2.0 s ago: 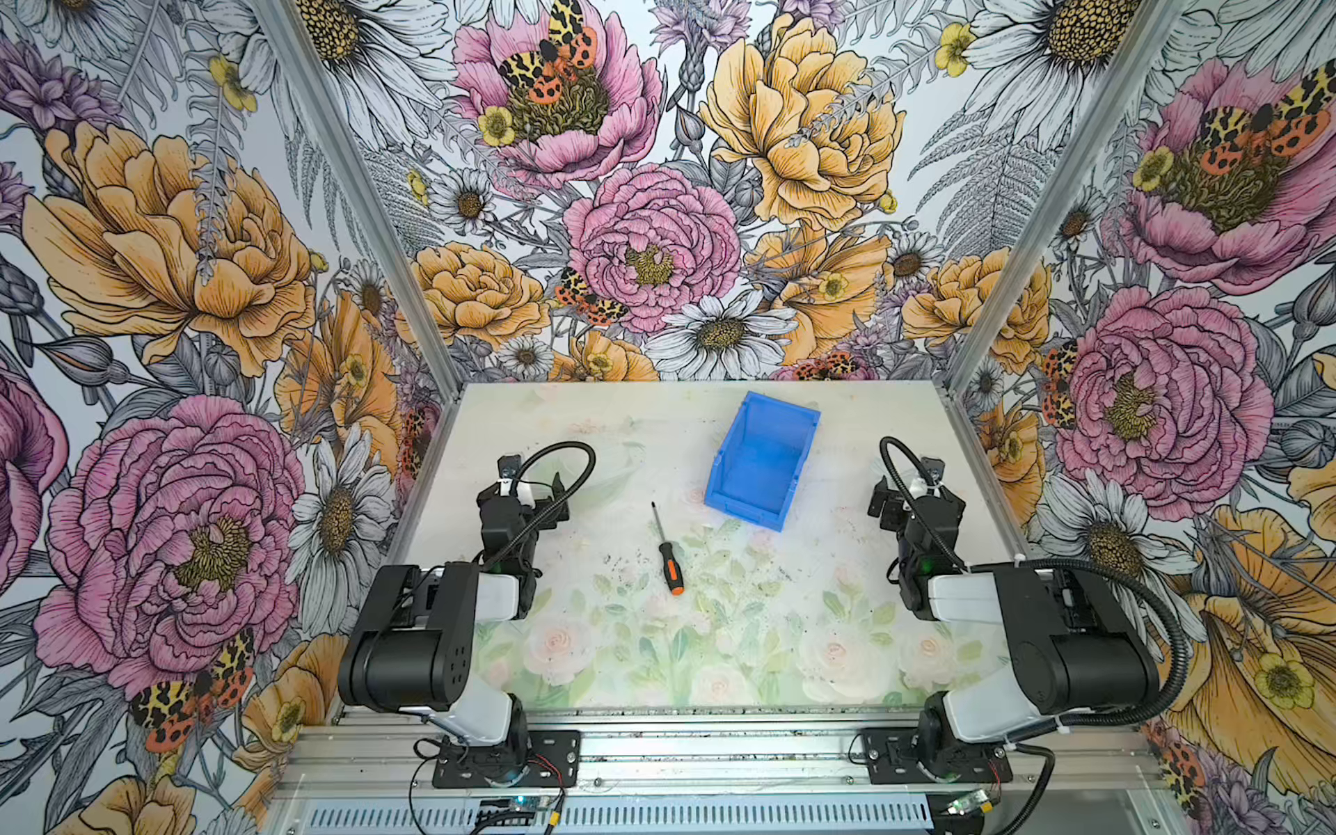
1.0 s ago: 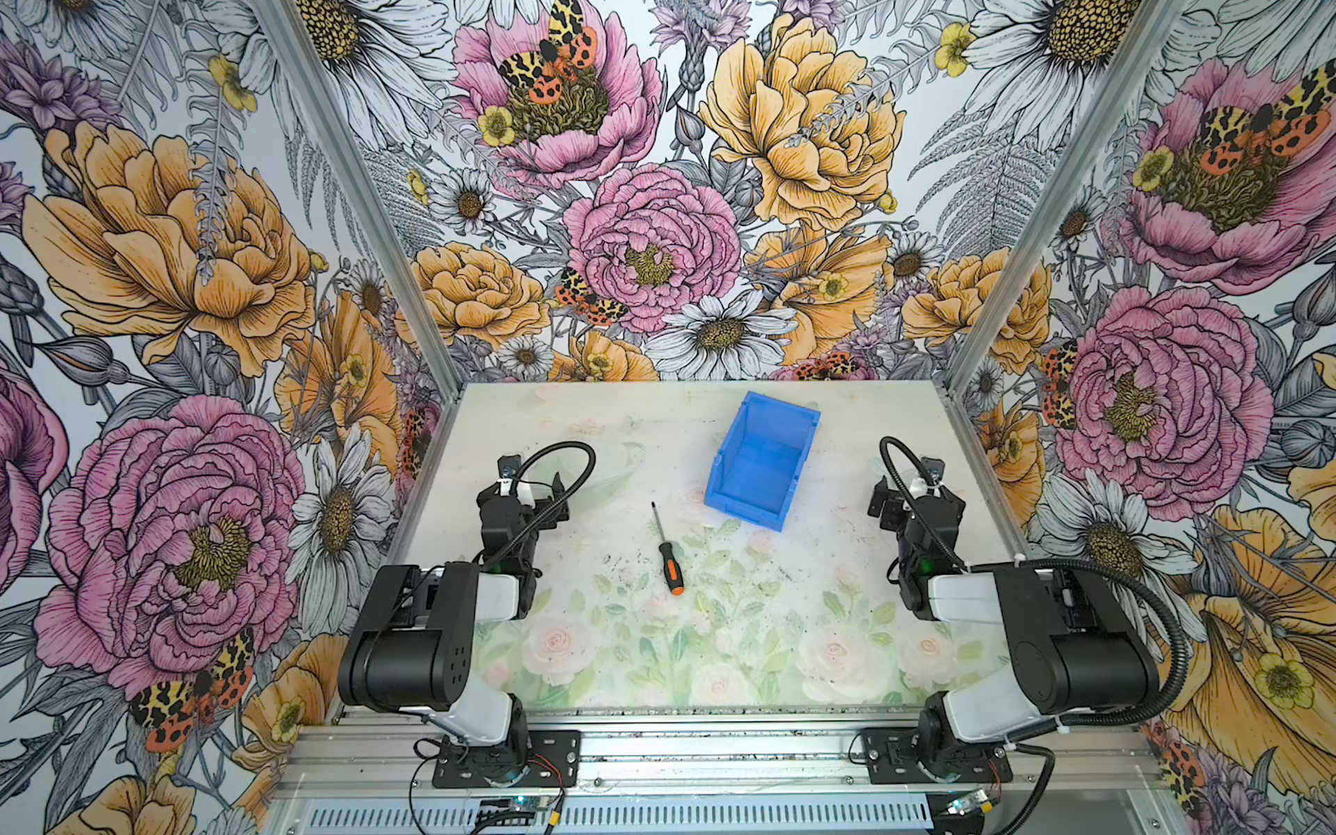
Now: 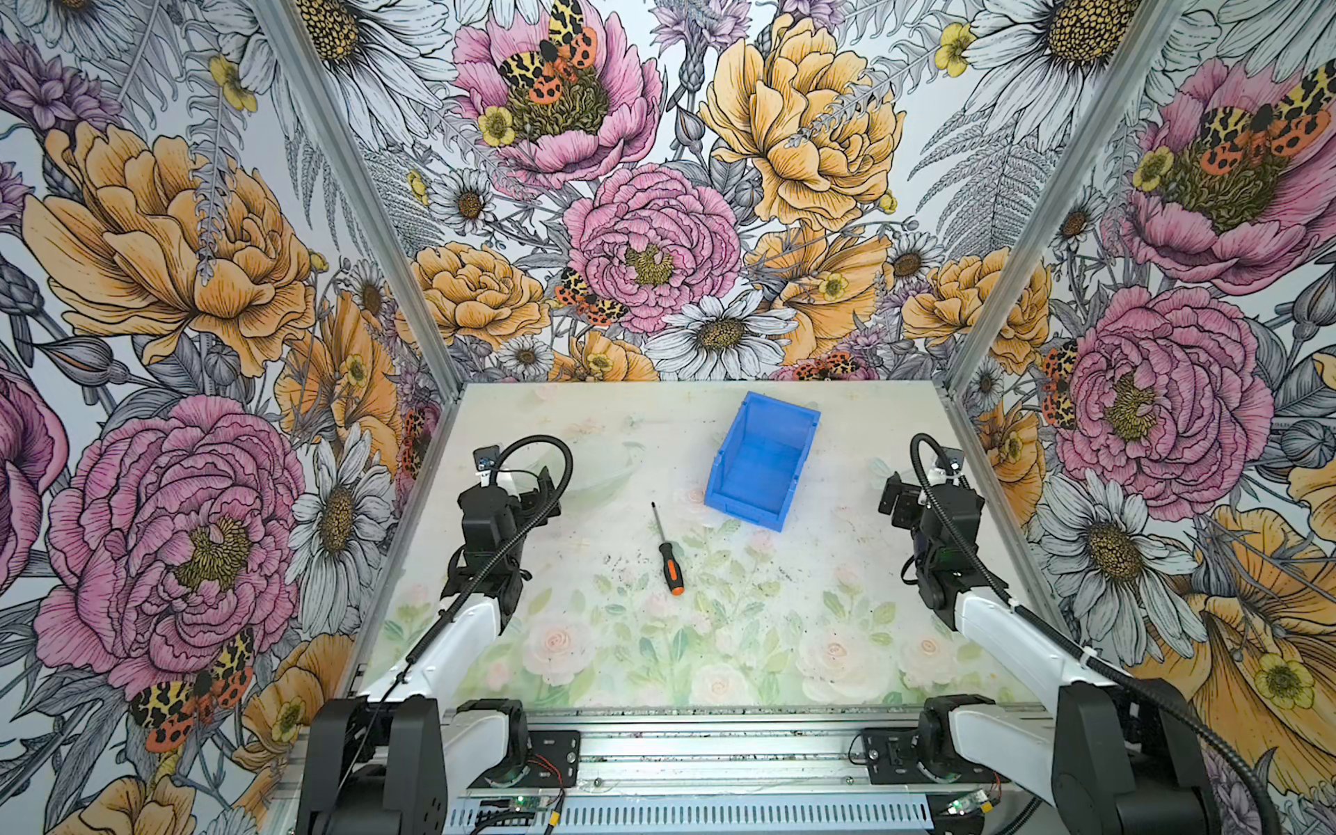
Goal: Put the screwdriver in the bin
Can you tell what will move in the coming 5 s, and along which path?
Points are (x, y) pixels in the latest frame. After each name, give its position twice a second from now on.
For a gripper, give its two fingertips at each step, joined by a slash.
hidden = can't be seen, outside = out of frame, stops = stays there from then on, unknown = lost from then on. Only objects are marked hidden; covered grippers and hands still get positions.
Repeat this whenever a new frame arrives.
black and orange screwdriver: (668, 555) (668, 555) (668, 555) (668, 555) (668, 555) (668, 555) (668, 555) (662, 549) (656, 533) (682, 476) (732, 458)
left gripper: (509, 476)/(547, 470) (519, 507)/(555, 503) (554, 540)/(588, 537) (589, 571)/(622, 567) (626, 571)/(659, 567) (651, 568)/(684, 565) (658, 570)/(687, 568) (653, 564)/(676, 563) (647, 548)/(666, 548) (674, 491)/(693, 491) (723, 471)/(740, 471)
right gripper: (891, 476)/(925, 480) (893, 499)/(925, 505) (872, 522)/(902, 527) (853, 536)/(883, 540) (842, 546)/(871, 550) (841, 547)/(871, 552) (841, 549)/(871, 553) (839, 543)/(868, 547) (834, 533)/(863, 537) (827, 519)/(856, 523) (834, 508)/(864, 512)

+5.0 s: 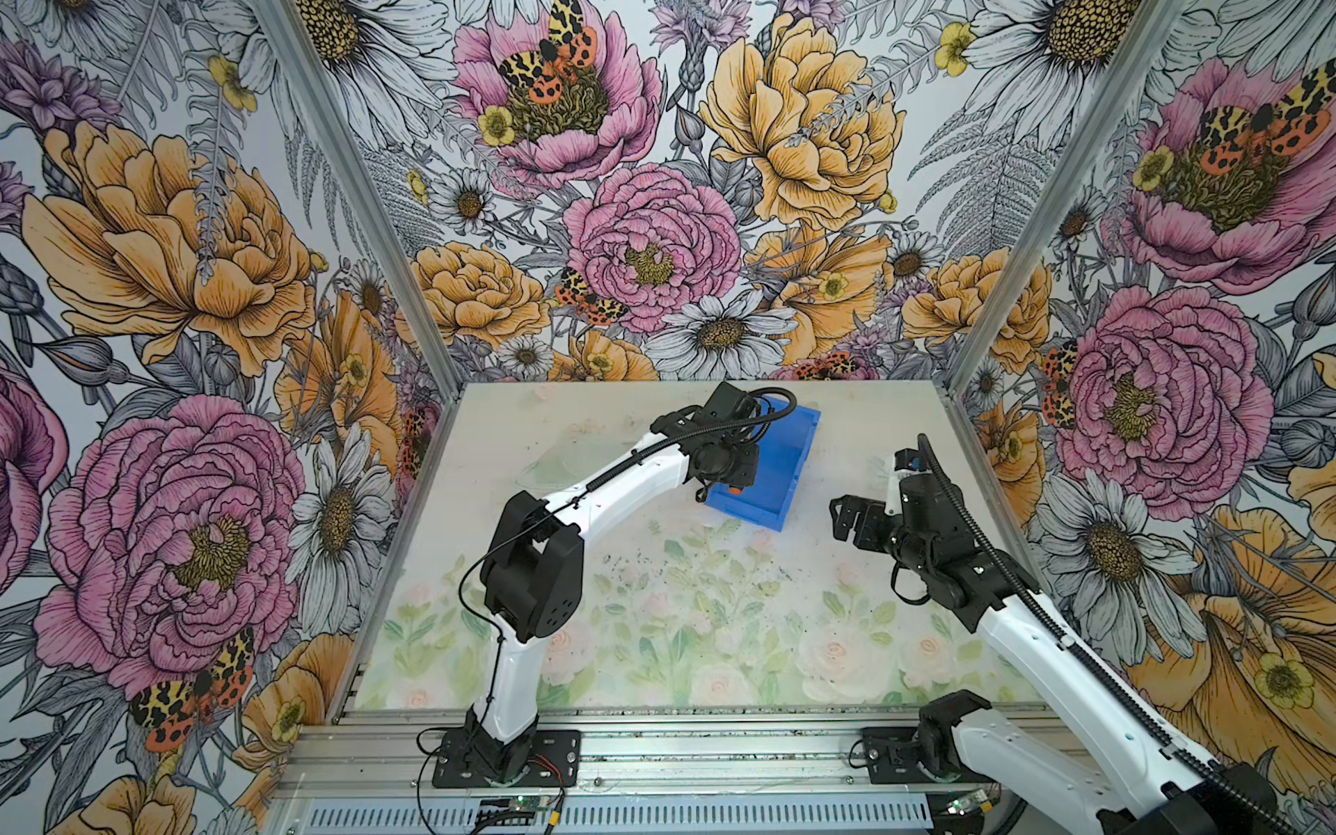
black and orange screwdriver: (735, 457) (754, 453) hidden hidden hidden hidden hidden hidden hidden (756, 478) (756, 478)
left gripper: (726, 470)/(743, 470) (745, 466)/(762, 466) (745, 476)/(761, 478) (743, 485)/(760, 489) (743, 487)/(760, 491) (743, 488)/(763, 493) (740, 488)/(765, 494) (739, 488)/(766, 495) (729, 480)/(758, 486) (681, 511)/(714, 518) (596, 513)/(630, 515)
right gripper: (835, 507)/(864, 511) (837, 507)/(866, 511) (840, 507)/(869, 511) (842, 508)/(871, 512) (844, 509)/(873, 514) (847, 508)/(876, 513) (854, 504)/(884, 508) (860, 501)/(889, 507) (871, 505)/(900, 511) (871, 509)/(900, 516) (884, 518)/(915, 523)

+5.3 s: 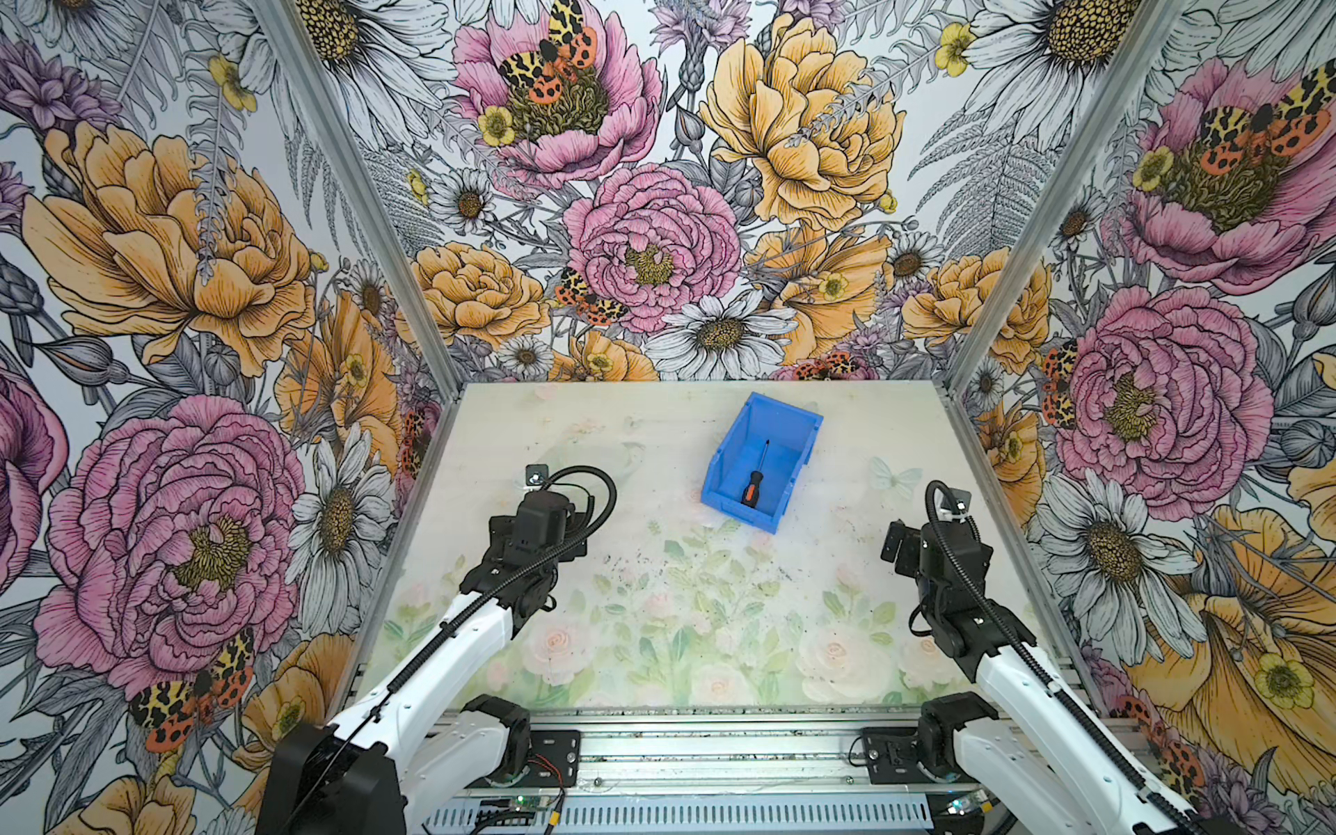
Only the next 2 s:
left gripper: (545, 514)/(580, 514) (501, 530)/(537, 526) (508, 505)/(544, 501) (514, 492)/(550, 486) (518, 488)/(553, 480)
right gripper: (891, 524)/(925, 528) (877, 530)/(910, 530) (872, 497)/(906, 499) (872, 483)/(906, 485) (875, 480)/(908, 484)

